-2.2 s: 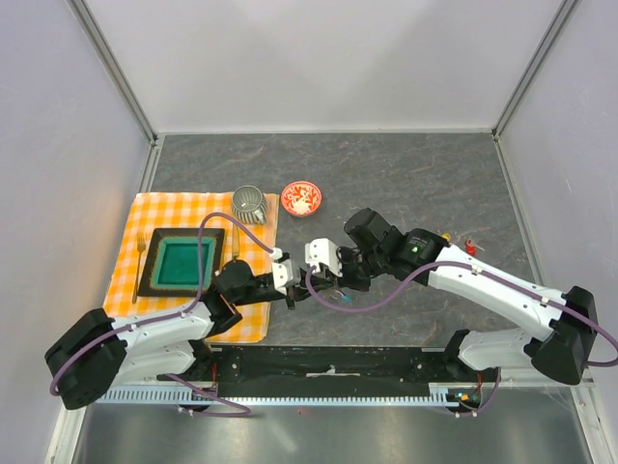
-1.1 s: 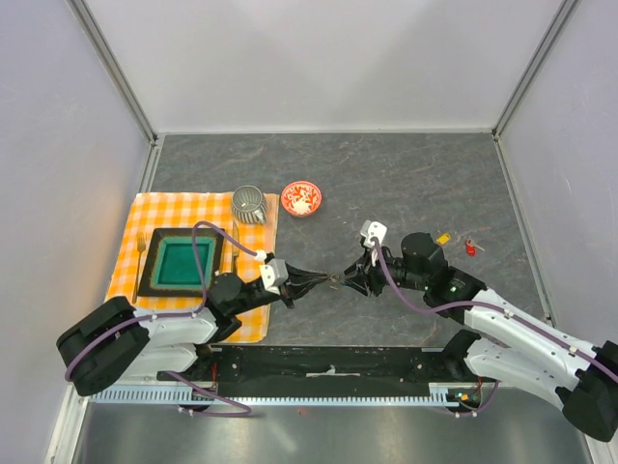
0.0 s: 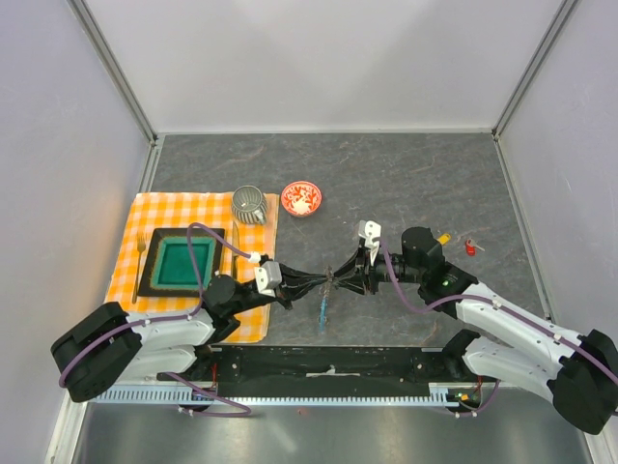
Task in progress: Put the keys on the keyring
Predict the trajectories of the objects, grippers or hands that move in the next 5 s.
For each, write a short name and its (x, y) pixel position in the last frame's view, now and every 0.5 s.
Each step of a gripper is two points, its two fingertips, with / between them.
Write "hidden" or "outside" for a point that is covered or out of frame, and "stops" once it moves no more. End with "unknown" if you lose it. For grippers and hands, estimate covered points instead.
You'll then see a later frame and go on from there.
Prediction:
large metal keyring with blue handle: (325, 298) (329, 296) (328, 299) (326, 303) (331, 304) (329, 306) (324, 306) (319, 304) (317, 299) (322, 290) (327, 281)
robot's left gripper: (327, 277)/(327, 277) (328, 279)/(328, 279) (330, 285)/(330, 285) (331, 285)/(331, 285) (333, 285)/(333, 285) (336, 283)/(336, 283) (333, 279)/(333, 279) (331, 277)/(331, 277) (331, 277)/(331, 277) (331, 277)/(331, 277) (317, 264)/(321, 274)
robot's right gripper: (332, 282)/(334, 275) (332, 280)/(332, 280) (330, 286)/(330, 286) (328, 290)/(328, 290) (326, 284)/(326, 284) (325, 284)/(325, 284) (334, 273)/(337, 268) (337, 281)/(339, 274) (330, 285)/(332, 278) (328, 283)/(328, 283) (336, 266)/(336, 266)

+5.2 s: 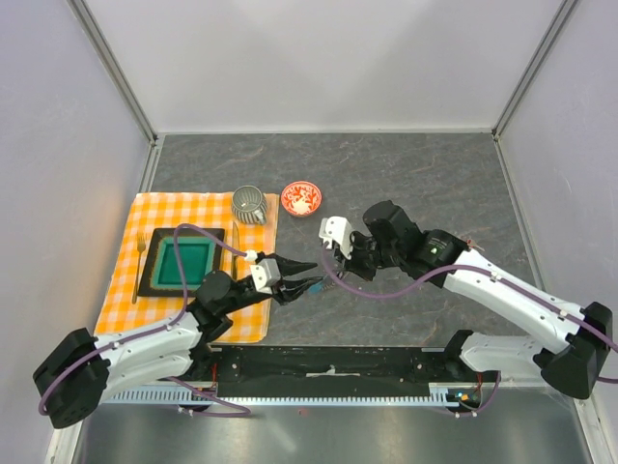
large metal keyring with blue handle: (328, 277) (328, 283) (327, 287) (326, 292) stops
robot's left gripper: (318, 264)/(322, 276) (327, 269)/(331, 283) (333, 277)/(334, 280) (336, 279)/(336, 280) (336, 277)/(337, 280) (337, 275)/(338, 281) (337, 274)/(338, 279) (331, 278)/(332, 284) (331, 277)/(333, 284) (333, 280)/(333, 280) (330, 275)/(330, 275)
robot's right gripper: (339, 267)/(339, 267) (337, 273)/(337, 273) (335, 277)/(335, 277) (337, 279)/(337, 279) (340, 277)/(340, 277) (342, 277)/(342, 277) (337, 275)/(337, 275) (337, 276)/(337, 276) (336, 278)/(336, 278) (336, 279)/(336, 279) (340, 270)/(342, 262)

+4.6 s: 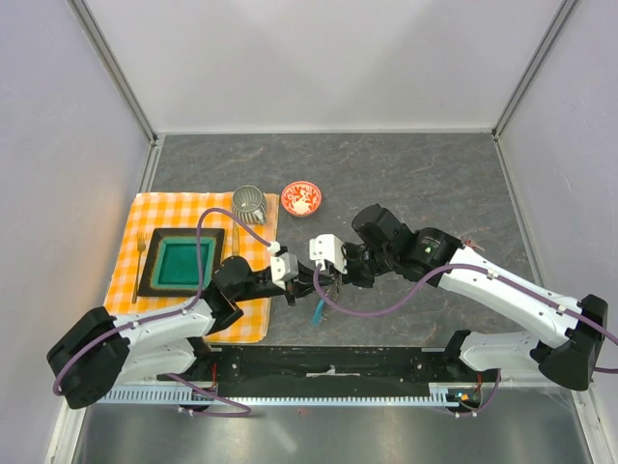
large metal keyring with blue handle: (328, 295) (328, 293) (328, 292) (330, 296) (330, 297) (331, 299) (336, 301) (341, 302) (347, 303) (339, 299) (333, 295)
robot's right gripper: (336, 279)/(336, 279) (343, 268)/(346, 261) (343, 274)/(346, 268) (338, 282)/(340, 274) (338, 283)/(340, 276) (338, 283)/(338, 281) (336, 286)/(336, 286) (333, 286)/(333, 286) (335, 281)/(336, 277) (345, 274)/(348, 267) (338, 259)/(344, 254)

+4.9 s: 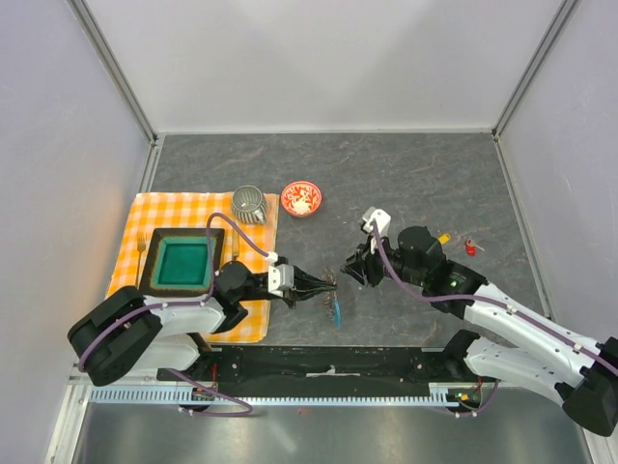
large metal keyring with blue handle: (332, 296) (334, 293) (334, 292) (334, 299) (361, 262) (342, 284) (343, 286) (344, 283) (356, 279) (359, 281) (365, 292)
key with black head: (334, 291) (337, 287) (338, 282) (347, 279) (360, 259) (361, 265) (357, 265) hidden hidden hidden (330, 301)
robot's left gripper: (336, 286)/(336, 286) (338, 279)/(338, 279) (340, 272)/(340, 272) (356, 267)/(356, 267) (358, 248)/(358, 248) (356, 258)/(356, 258) (354, 255)/(354, 255) (354, 253)/(354, 253) (352, 252)/(352, 252) (344, 269)/(344, 269) (335, 286)/(335, 286)
robot's right gripper: (341, 267)/(346, 261) (333, 259)/(340, 256) (334, 259)/(338, 259) (371, 237)/(381, 235) (370, 255)/(380, 251) (355, 279)/(366, 271) (340, 273)/(356, 264) (345, 277)/(351, 275) (358, 272)/(358, 272) (352, 280)/(361, 272) (355, 261)/(366, 251)

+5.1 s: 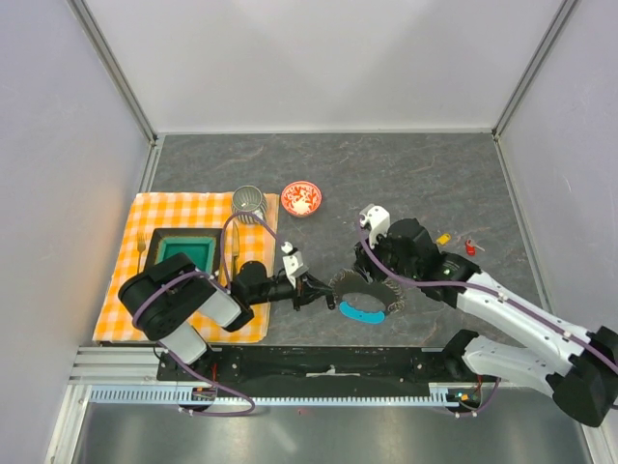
key with black head: (330, 301) (330, 301) (330, 301) (323, 300) (320, 299) (315, 301) (317, 306) (320, 311) (324, 313) (324, 314) (325, 307)
robot's left gripper: (332, 289)/(332, 289) (326, 271)/(335, 282) (326, 288)/(339, 295) (328, 292)/(331, 293) (326, 293)/(326, 293) (317, 295)/(317, 295) (308, 308)/(312, 310) (313, 297)/(326, 304) (325, 303)/(333, 308) (327, 308)/(330, 310) (322, 281)/(322, 282)
robot's right gripper: (353, 266)/(364, 256) (352, 276)/(362, 267) (358, 277)/(370, 268) (359, 278)/(371, 270) (347, 289)/(358, 281) (346, 288)/(359, 282) (354, 284)/(368, 278) (353, 286)/(366, 280) (353, 286)/(366, 280) (353, 285)/(366, 279) (360, 275)/(375, 271)

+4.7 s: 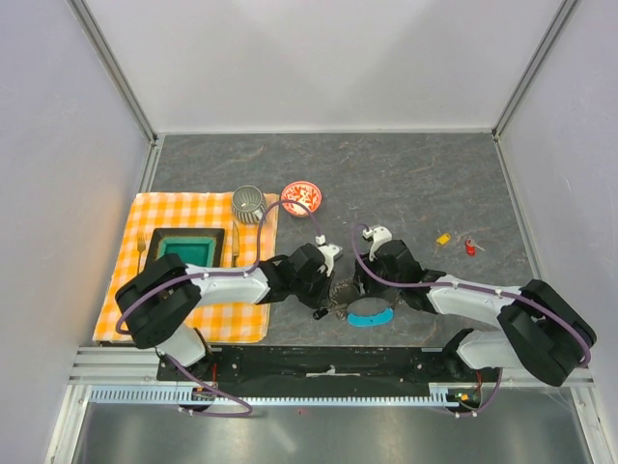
large metal keyring with blue handle: (365, 302) (367, 297) (368, 294) (366, 295) (364, 296) (364, 296) (368, 295) (377, 293) (386, 295) (394, 299) (400, 302)
key with black head: (324, 312) (326, 301) (325, 295) (320, 294) (319, 293) (318, 292) (325, 289) (339, 282) hidden hidden hidden
robot's left gripper: (329, 303)/(329, 303) (315, 278)/(321, 280) (280, 239)/(302, 248) (260, 225)/(284, 238) (255, 227)/(279, 239) (253, 226)/(277, 238) (253, 226)/(277, 238) (255, 227)/(278, 238) (257, 228)/(279, 240) stops
robot's right gripper: (354, 280)/(367, 275) (354, 272)/(368, 266) (343, 291)/(354, 287) (332, 297)/(340, 293) (307, 299)/(312, 295) (325, 296)/(329, 293) (332, 290)/(332, 290) (347, 268)/(347, 268) (360, 278)/(360, 278) (368, 283)/(368, 282) (355, 272)/(365, 267)

